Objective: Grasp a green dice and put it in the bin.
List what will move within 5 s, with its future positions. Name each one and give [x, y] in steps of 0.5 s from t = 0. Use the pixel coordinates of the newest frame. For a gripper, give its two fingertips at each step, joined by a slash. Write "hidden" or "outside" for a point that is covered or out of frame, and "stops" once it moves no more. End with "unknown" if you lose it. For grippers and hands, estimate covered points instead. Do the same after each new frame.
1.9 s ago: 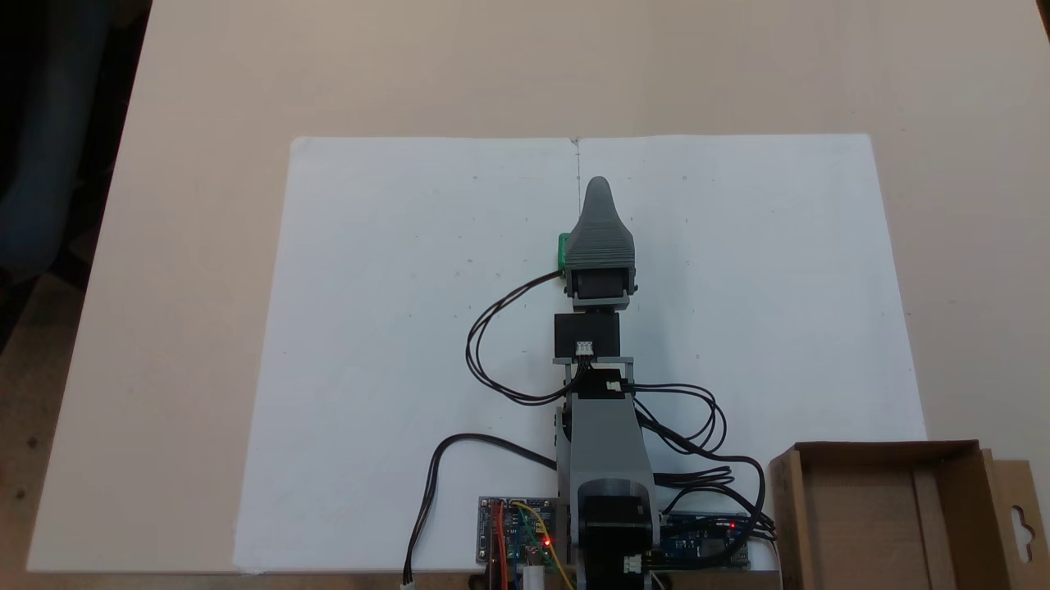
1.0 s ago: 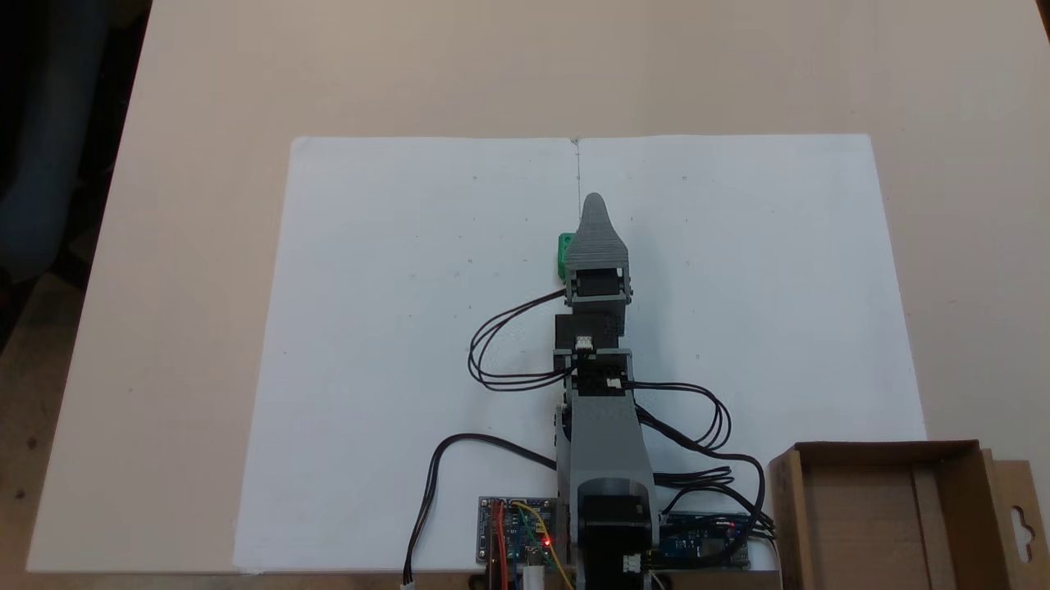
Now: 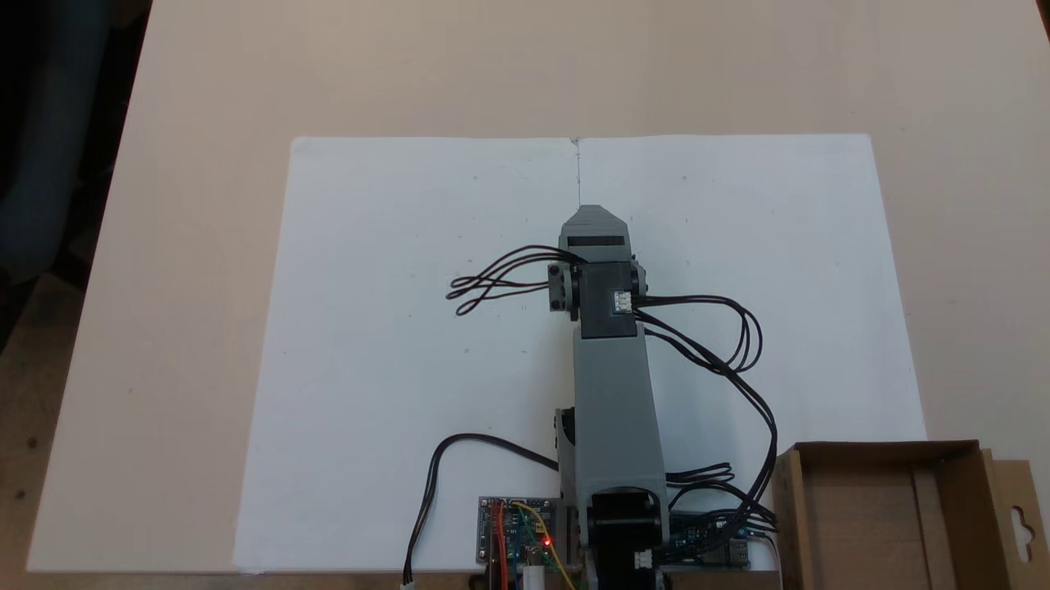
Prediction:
gripper: [582, 126]/[582, 186] [568, 129]/[575, 189] [562, 136]/[571, 193] [561, 133]/[569, 188] [559, 135]/[568, 188] [558, 147]/[567, 198] [558, 150]/[566, 197] [559, 155]/[566, 197] [561, 159]/[568, 199] [562, 163]/[568, 198] [567, 165]/[571, 195]

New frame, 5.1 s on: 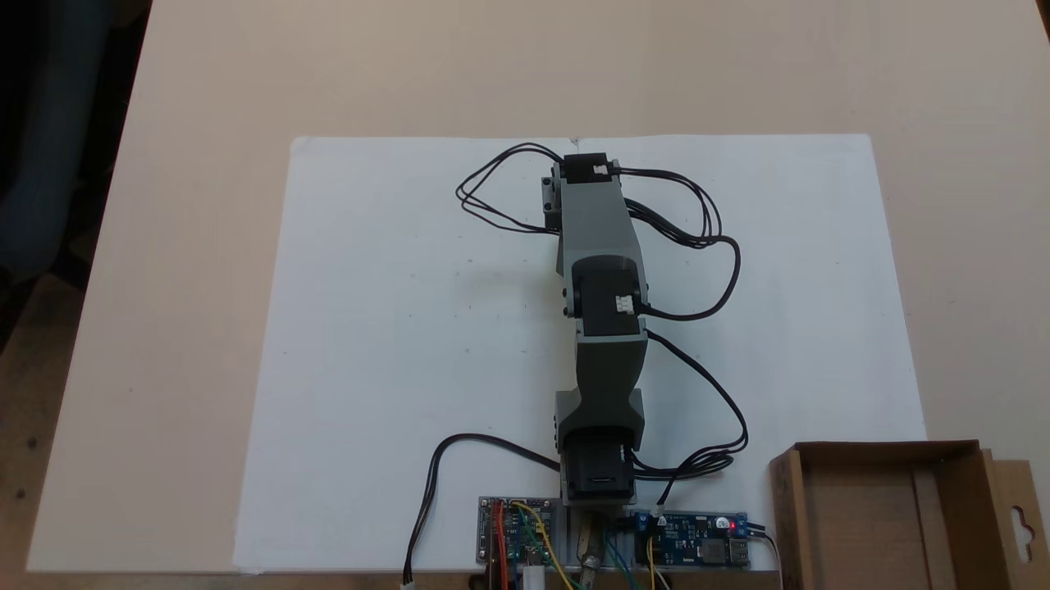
gripper: [570, 166]/[574, 192] [661, 93]/[658, 122] [982, 115]/[958, 145] outside outside outside/[1028, 525] outside/[1027, 523] outside/[1024, 234] outside/[815, 32] [629, 7]/[627, 60] [604, 132]/[602, 171]

